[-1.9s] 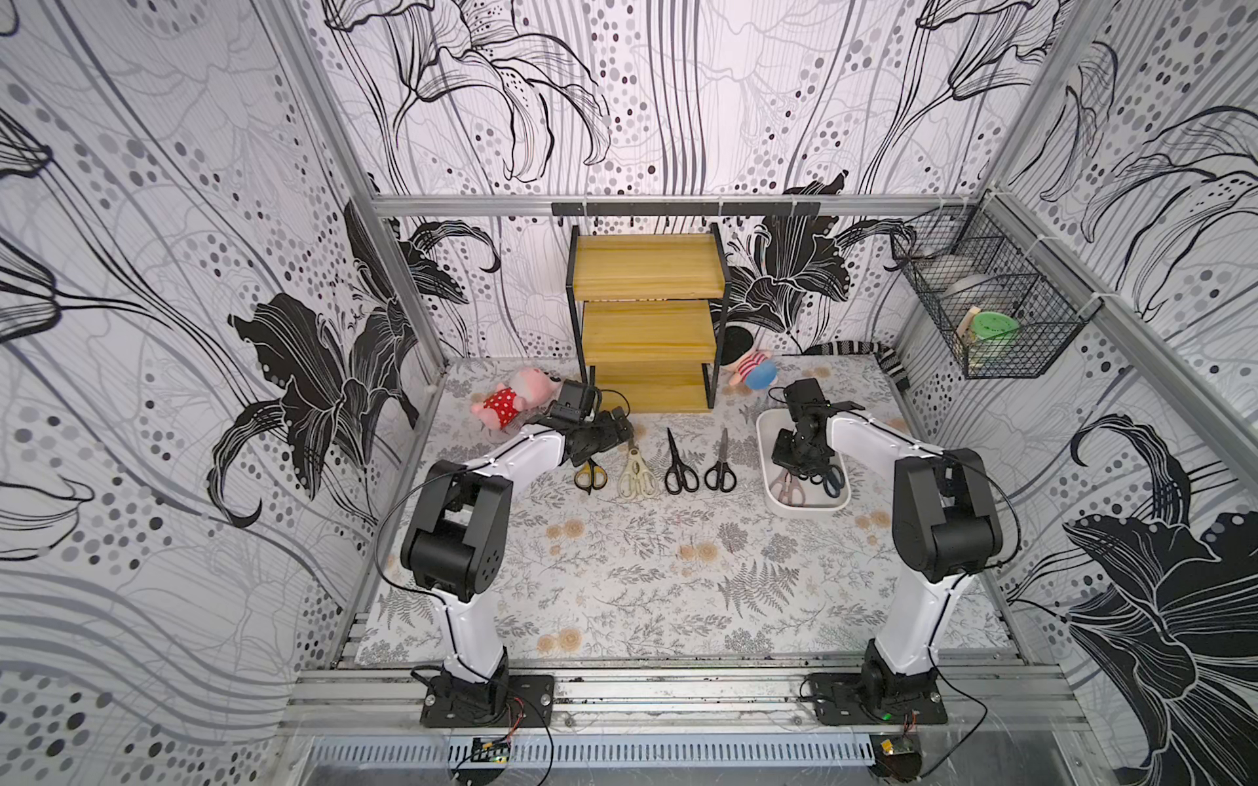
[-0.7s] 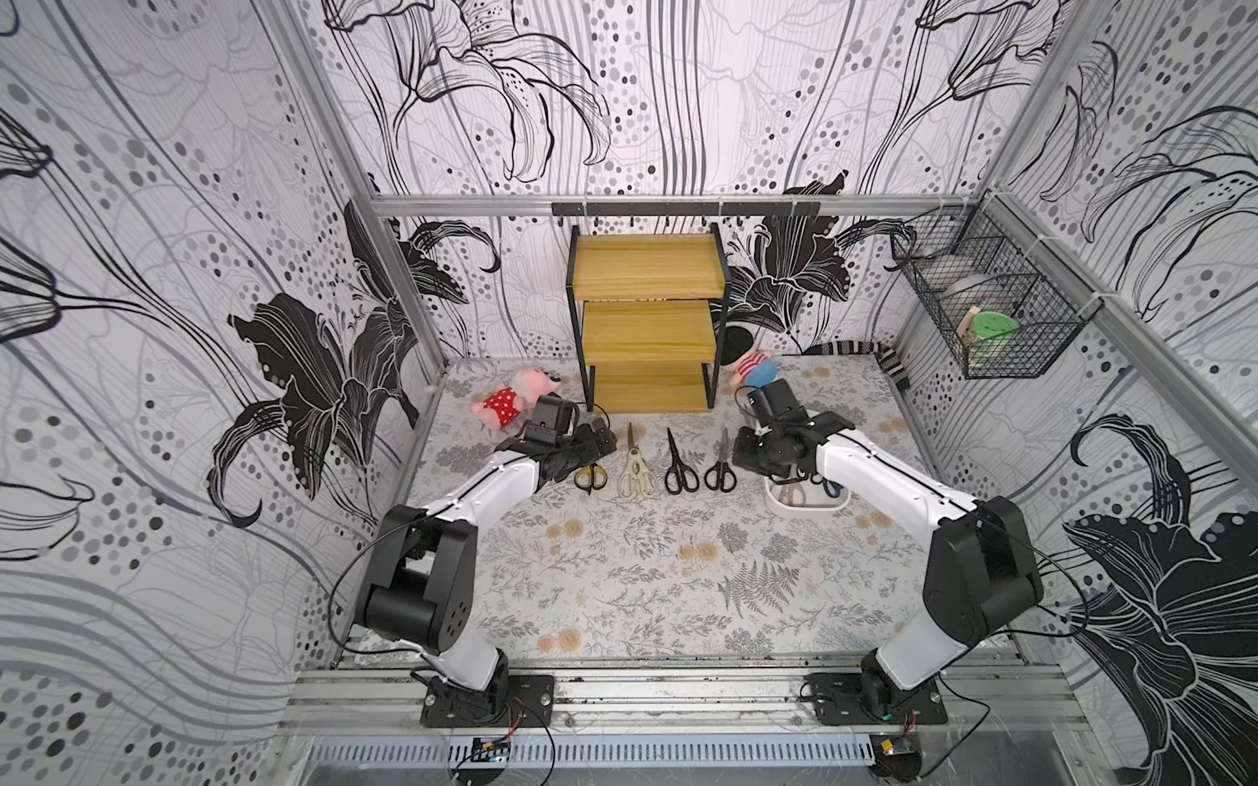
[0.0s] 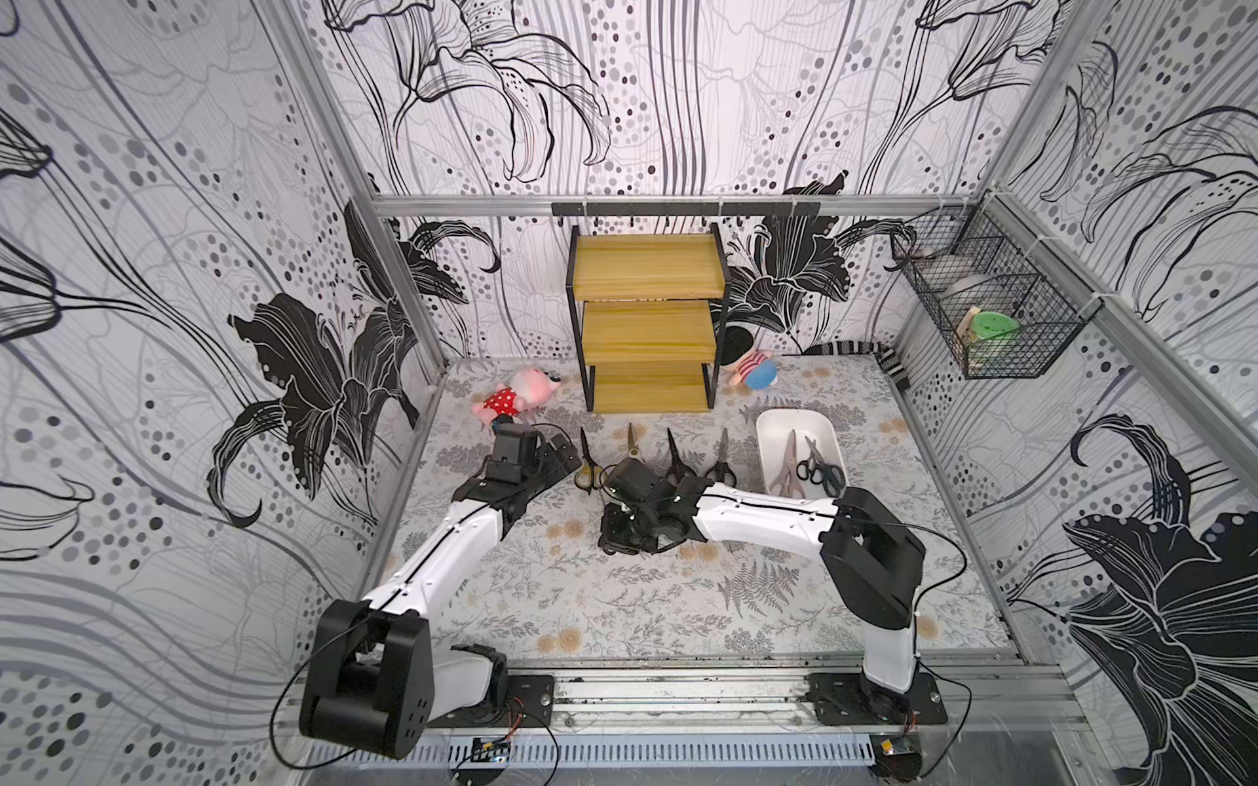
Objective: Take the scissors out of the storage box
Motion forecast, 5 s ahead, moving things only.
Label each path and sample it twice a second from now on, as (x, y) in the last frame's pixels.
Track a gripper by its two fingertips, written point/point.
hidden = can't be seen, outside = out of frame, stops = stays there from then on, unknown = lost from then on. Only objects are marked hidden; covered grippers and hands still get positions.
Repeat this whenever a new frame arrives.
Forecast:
black scissors with long grey blades: (617, 531) (603, 554) (592, 554) stops
left gripper: (566, 436)/(580, 466) (548, 442)/(562, 472) (548, 442)/(562, 472) (548, 442)/(562, 472) (564, 440)/(578, 470) (621, 421)/(629, 448) (639, 411)/(647, 435) stops
right gripper: (609, 538)/(617, 542) (598, 562)/(605, 566) (584, 560)/(594, 564) (578, 552)/(596, 560) (629, 477)/(647, 485) (745, 438)/(763, 444) (772, 434)/(789, 438) (794, 460)/(812, 464) (798, 464)/(814, 470) stops

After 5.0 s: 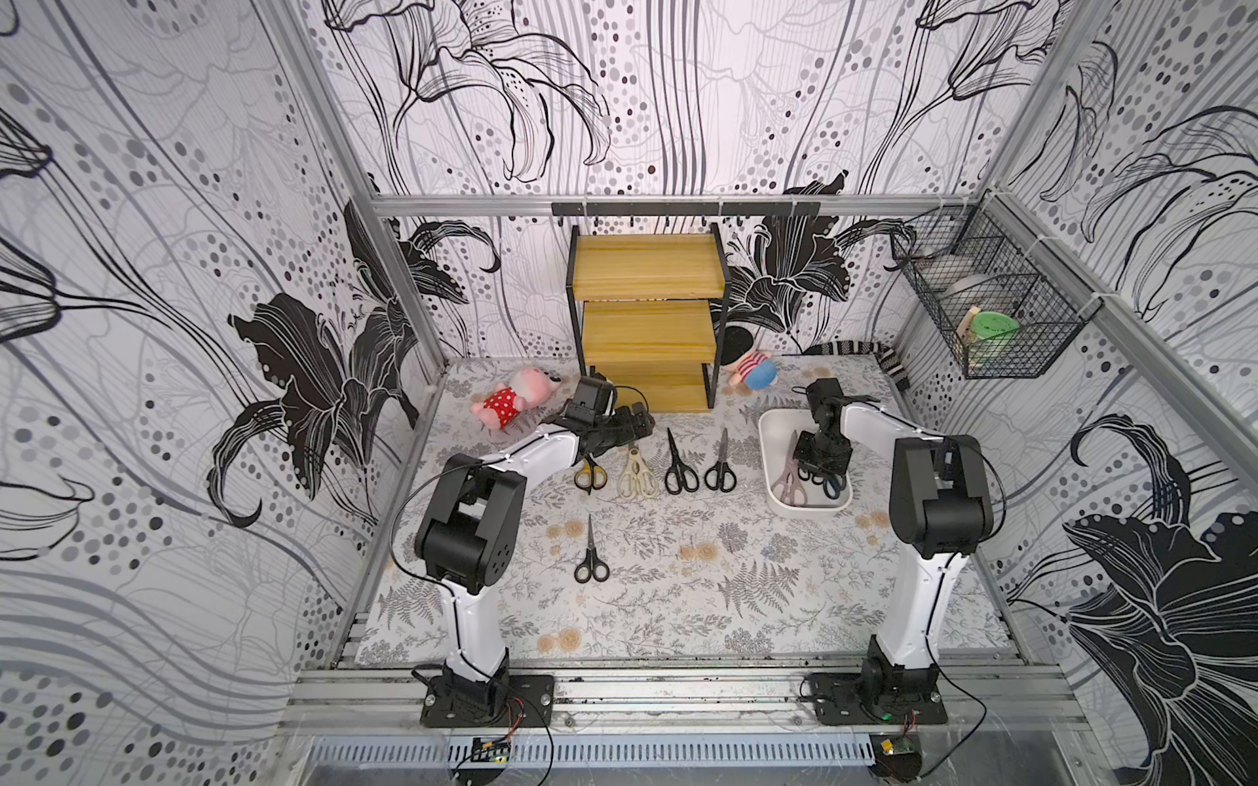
small black scissors: (812, 466) (812, 466) (811, 466) (807, 462) (795, 445) (796, 438) (706, 491) (653, 534) (644, 546) stops
left gripper: (647, 407)/(655, 430) (647, 407)/(655, 430) (647, 407)/(655, 430) (646, 407)/(654, 430) (645, 407)/(653, 430) (637, 411)/(645, 436) (610, 426)/(621, 455) (592, 438)/(605, 468) stops
right gripper: (804, 468)/(812, 472) (804, 465)/(812, 469) (803, 465)/(811, 468) (800, 463)/(808, 467) (791, 447)/(799, 451) (792, 440)/(800, 444) (704, 494)/(712, 498) (650, 536)/(658, 540) (639, 548)/(647, 552) (636, 551)/(649, 555) (630, 536)/(647, 542)

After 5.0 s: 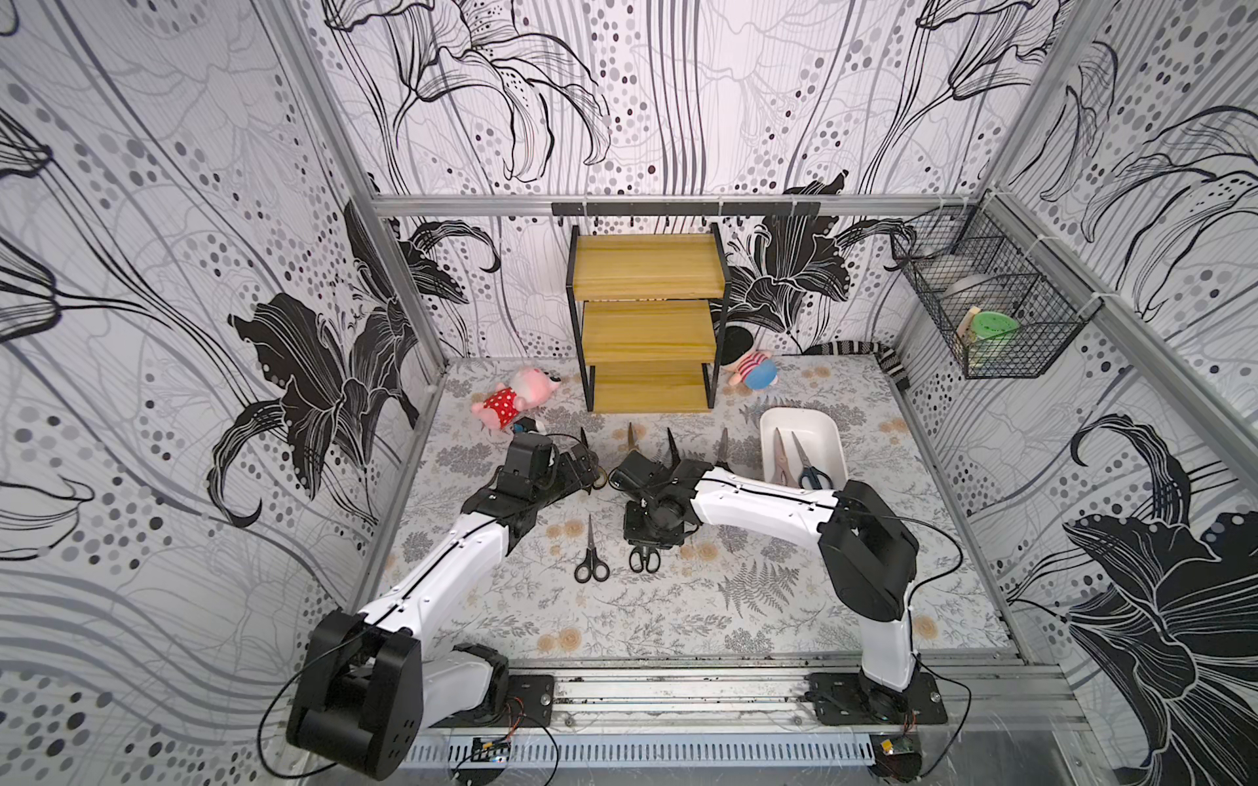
blue-handled scissors: (812, 472) (812, 472) (812, 472) (812, 472) (812, 472) (812, 472) (812, 470) (810, 444) (755, 484) (706, 539) (693, 547)
left gripper: (586, 442)/(600, 474) (609, 421)/(619, 448) (625, 416)/(633, 442) (632, 414)/(640, 439) (633, 413)/(641, 438) (633, 413)/(641, 438) (631, 413)/(639, 438) (631, 413)/(639, 438) (628, 423)/(637, 450) (610, 448)/(620, 479) (601, 455)/(611, 487)
right gripper: (629, 534)/(647, 540) (715, 450)/(733, 458) (769, 454)/(787, 462) (791, 463)/(810, 472) (795, 473)/(812, 481) (800, 477)/(811, 481) (802, 474)/(810, 477) (800, 448)/(808, 452) (745, 492)/(753, 496) (698, 545)/(706, 549) (683, 552)/(693, 557)

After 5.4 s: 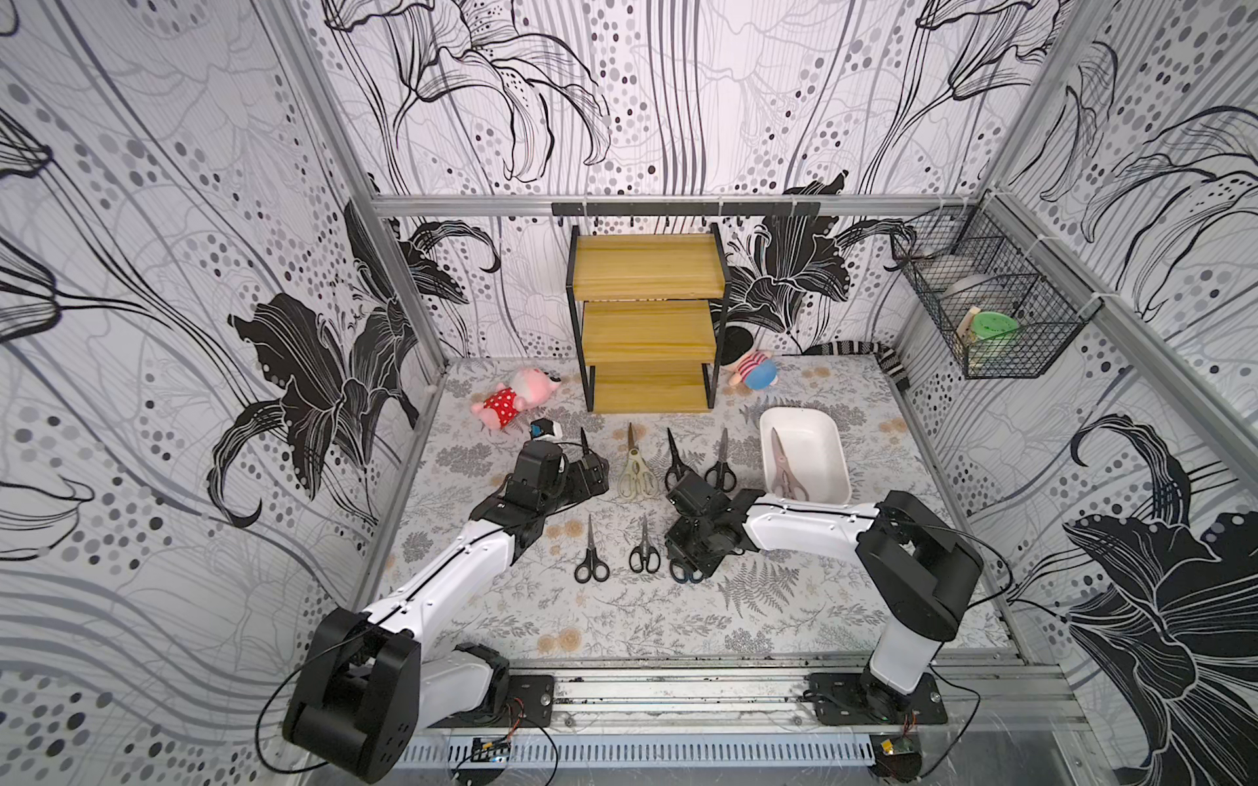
pink scissors: (784, 474) (784, 474) (784, 474) (785, 473) (790, 469) (795, 457) (797, 445) (796, 441) (798, 430) (795, 424) (758, 506)
left gripper: (596, 458)/(605, 489) (606, 447)/(615, 478) (621, 432)/(629, 462) (651, 398)/(659, 422) (656, 392)/(664, 415) (658, 389)/(666, 413) (658, 390)/(666, 414) (656, 395)/(664, 418) (653, 399)/(661, 424) (644, 412)/(654, 436) (620, 435)/(632, 463)
right gripper: (676, 552)/(688, 558) (701, 513)/(718, 523) (739, 462)/(757, 472) (792, 463)/(812, 472) (794, 472)/(810, 479) (795, 469)/(808, 474) (795, 461)/(804, 465) (796, 456)/(804, 460) (802, 444)/(810, 448) (804, 440)/(811, 444) (772, 524)/(778, 531)

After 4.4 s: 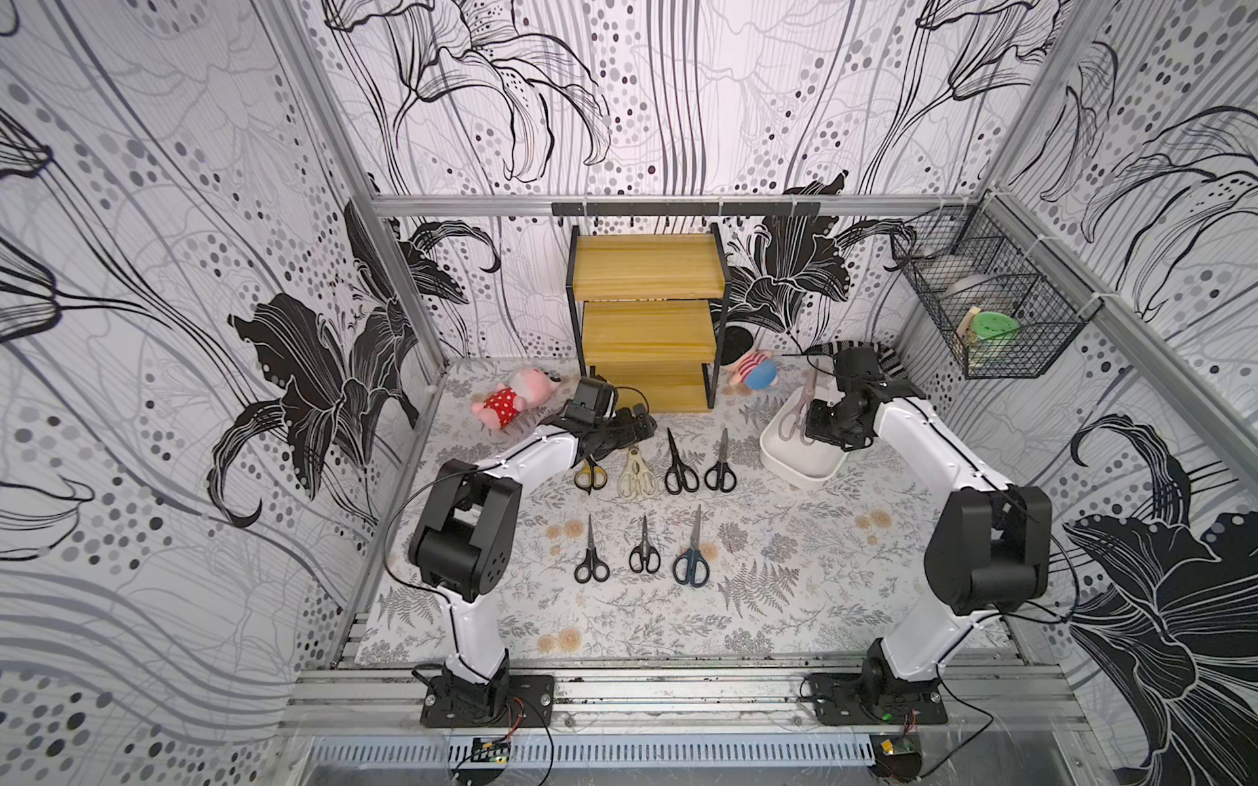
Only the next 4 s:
pink scissors: (800, 413) (763, 495) (739, 550) (736, 560) stops
left gripper: (647, 409)/(657, 432) (623, 432)/(634, 459) (605, 451)/(616, 480) (597, 458)/(609, 488) (564, 445)/(580, 475) (510, 433)/(537, 452) (496, 441)/(535, 442) stops
right gripper: (808, 428)/(816, 432) (776, 513)/(783, 519) (752, 569)/(758, 577) (747, 573)/(753, 584) (767, 535)/(780, 541) (803, 486)/(829, 481) (825, 474)/(864, 471) (823, 468)/(865, 464) (818, 464)/(863, 458)

